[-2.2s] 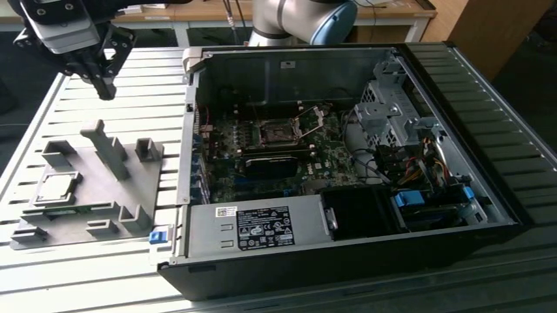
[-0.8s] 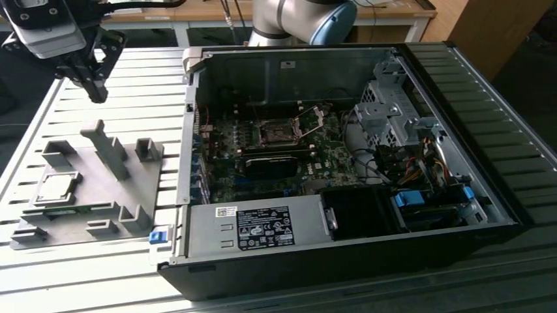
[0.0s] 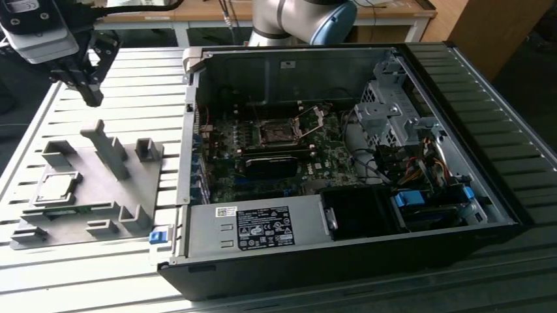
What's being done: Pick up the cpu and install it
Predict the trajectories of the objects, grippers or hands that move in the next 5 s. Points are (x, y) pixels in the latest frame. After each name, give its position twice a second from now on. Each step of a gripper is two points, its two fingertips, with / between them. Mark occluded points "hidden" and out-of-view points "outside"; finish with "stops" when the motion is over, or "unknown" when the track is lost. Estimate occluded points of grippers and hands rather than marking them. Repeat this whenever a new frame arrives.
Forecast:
gripper: (104, 118)/(103, 118) (94, 120)/(94, 120) (81, 122)/(80, 122) (68, 128)/(67, 128) (55, 132)/(54, 132) (44, 133)/(43, 133) (33, 135)/(32, 135) (23, 136)/(23, 136) (16, 137)/(16, 137) (11, 137)/(10, 138) (8, 138)/(8, 138)

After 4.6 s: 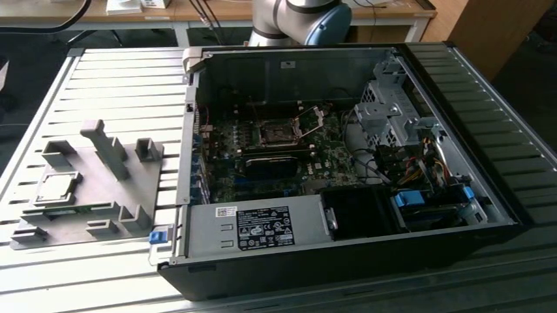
gripper: (10, 138)/(9, 138) (8, 139)/(8, 139) (9, 140)/(9, 140) (10, 142)/(10, 142) (12, 144)/(11, 144) (14, 146)/(13, 146) (16, 149)/(15, 149) (18, 151)/(17, 151) (21, 153)/(15, 154) (23, 156)/(14, 156) (29, 159)/(10, 159)

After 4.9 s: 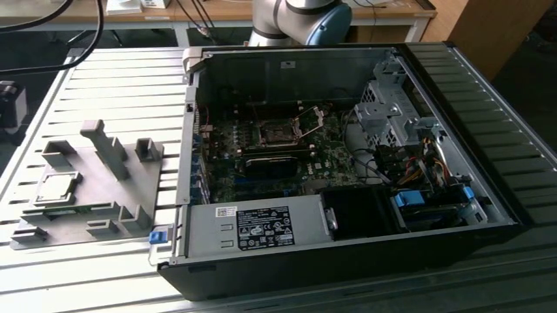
gripper: (27, 158)/(12, 158) (35, 160)/(5, 161) (37, 162)/(7, 163) (38, 164)/(8, 164) (39, 165)/(10, 165) (40, 166)/(11, 167) (41, 167)/(12, 168) (42, 169)/(13, 169) (43, 170)/(14, 170) stops

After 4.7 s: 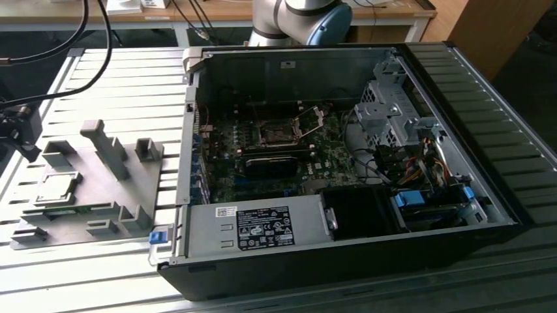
gripper: (44, 172)/(15, 172) (45, 173)/(17, 173) (46, 175)/(18, 175) (48, 177)/(20, 177) (49, 178)/(21, 178) (50, 179)/(22, 179) (54, 181)/(22, 181) (59, 183)/(23, 184) (62, 185)/(26, 186) (66, 183)/(27, 184) (69, 186)/(30, 187)

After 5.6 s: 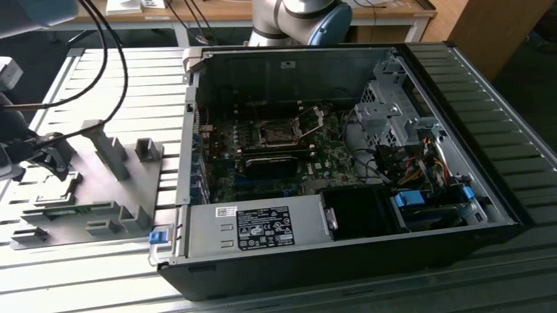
gripper: (72, 189)/(34, 190) (74, 191)/(37, 192) (77, 194)/(40, 195) (80, 196)/(43, 197) (81, 196)/(45, 197) (80, 196)/(45, 197) (82, 198)/(47, 199) stops

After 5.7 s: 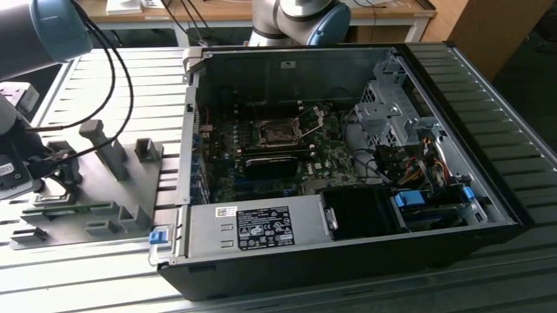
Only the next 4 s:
silver square CPU: (56, 187) (53, 184) (50, 182) (46, 179) (44, 177) (43, 176) (41, 175) stops
gripper: (78, 199)/(52, 200) (77, 198)/(52, 199) (74, 195)/(47, 196) (70, 192)/(43, 193) (69, 191)/(42, 192) (68, 190)/(41, 191) (67, 189)/(40, 190) stops

